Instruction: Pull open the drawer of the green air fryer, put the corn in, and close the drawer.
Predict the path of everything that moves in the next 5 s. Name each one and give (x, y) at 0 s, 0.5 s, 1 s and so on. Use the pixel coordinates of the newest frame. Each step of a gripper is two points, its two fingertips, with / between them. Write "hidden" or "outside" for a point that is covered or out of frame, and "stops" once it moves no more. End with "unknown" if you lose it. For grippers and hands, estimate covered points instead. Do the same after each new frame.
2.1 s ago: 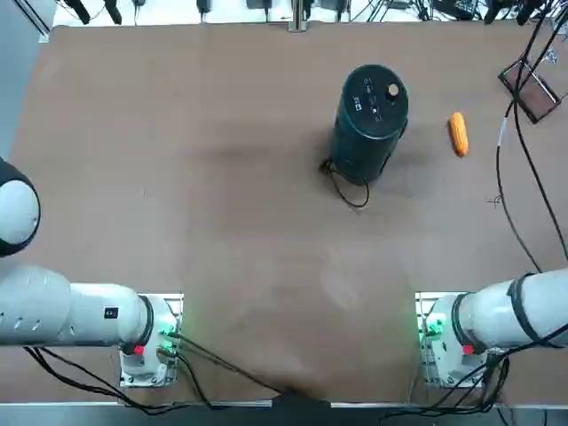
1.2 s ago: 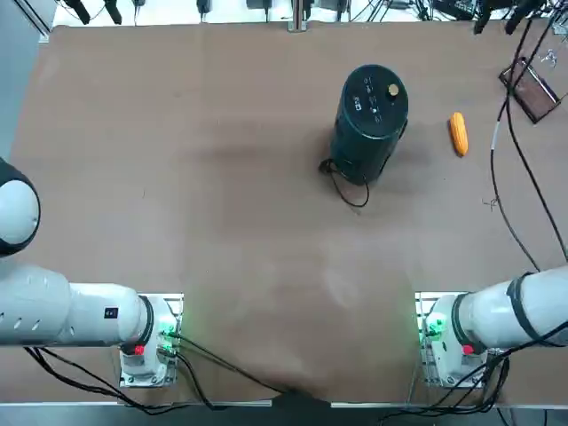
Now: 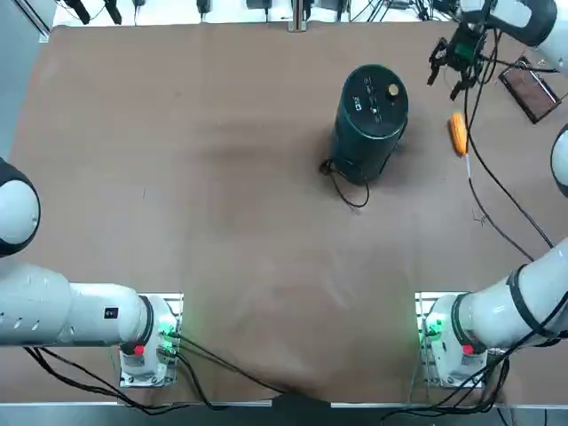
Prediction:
green air fryer drawer: (388, 144) (388, 144) (388, 144) (388, 144) (388, 144) (388, 144) (388, 144) (391, 141) (397, 137) (404, 132) (407, 130)
right gripper: (430, 83)/(452, 99) (417, 97)/(434, 118) (411, 106)/(423, 129) (407, 106)/(417, 129) (404, 105)/(412, 129) (400, 104)/(408, 130) (402, 114)/(407, 127) (407, 114)/(411, 123) (414, 109)/(418, 120) (424, 104)/(428, 116) (428, 102)/(435, 114)

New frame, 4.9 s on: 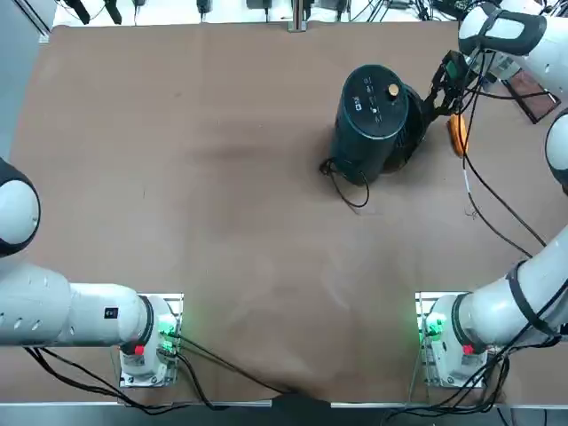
yellow corn cob: (459, 134) (459, 134) (459, 134) (459, 134) (459, 134) (459, 134) (459, 134) (459, 134) (461, 129) (457, 99) (436, 103)
right gripper: (427, 104)/(432, 114) (431, 97)/(442, 113) (436, 90)/(451, 111) (455, 96)/(477, 108) (460, 109)/(485, 114) (457, 118)/(480, 121) (454, 124)/(475, 125) (451, 130)/(468, 129) (452, 125)/(469, 123) (448, 93)/(464, 91) (428, 95)/(442, 94)

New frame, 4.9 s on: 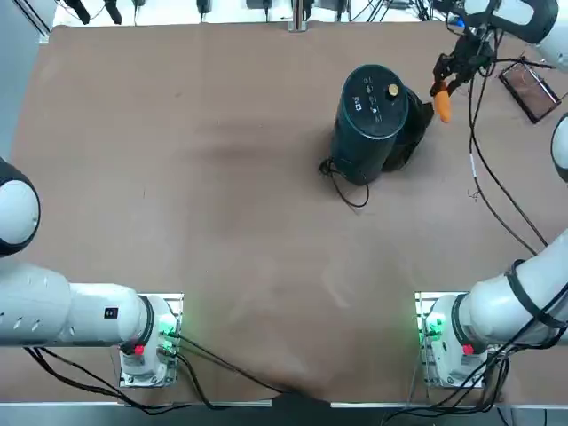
yellow corn cob: (442, 101) (417, 106) (413, 114) hidden hidden (404, 125) stops
right gripper: (433, 94)/(448, 93) (411, 96)/(424, 98) (405, 96)/(421, 105) (423, 92)/(443, 101) (438, 94)/(458, 106) (448, 100)/(466, 120) (445, 101)/(461, 123) (438, 99)/(452, 122) (431, 98)/(442, 121) (426, 99)/(437, 122) (424, 100)/(433, 121)

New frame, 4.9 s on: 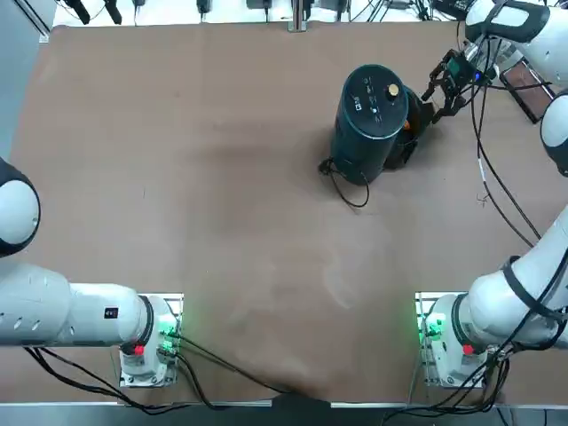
green air fryer drawer: (407, 130) (407, 130) (407, 128) (403, 129) (399, 131) (396, 134) (393, 138) (392, 140) (390, 142) (388, 143) (385, 144)
right gripper: (423, 99)/(434, 122) (424, 103)/(431, 118) (426, 105)/(430, 115) (421, 101)/(426, 111) (416, 100)/(422, 110) (413, 102)/(418, 112) (409, 107)/(414, 118) (407, 109)/(412, 120) (403, 104)/(410, 121) (400, 98)/(407, 122) (398, 97)/(406, 122)

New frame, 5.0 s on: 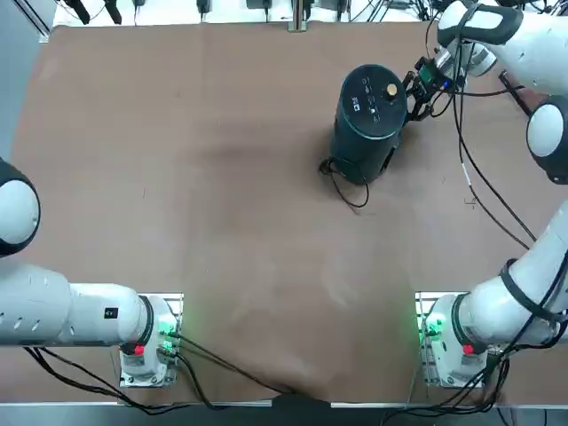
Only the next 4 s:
right gripper: (398, 97)/(406, 122) (398, 97)/(406, 122) (397, 91)/(406, 122) (395, 85)/(406, 122) (403, 76)/(417, 110) (416, 67)/(434, 91) outside outside outside

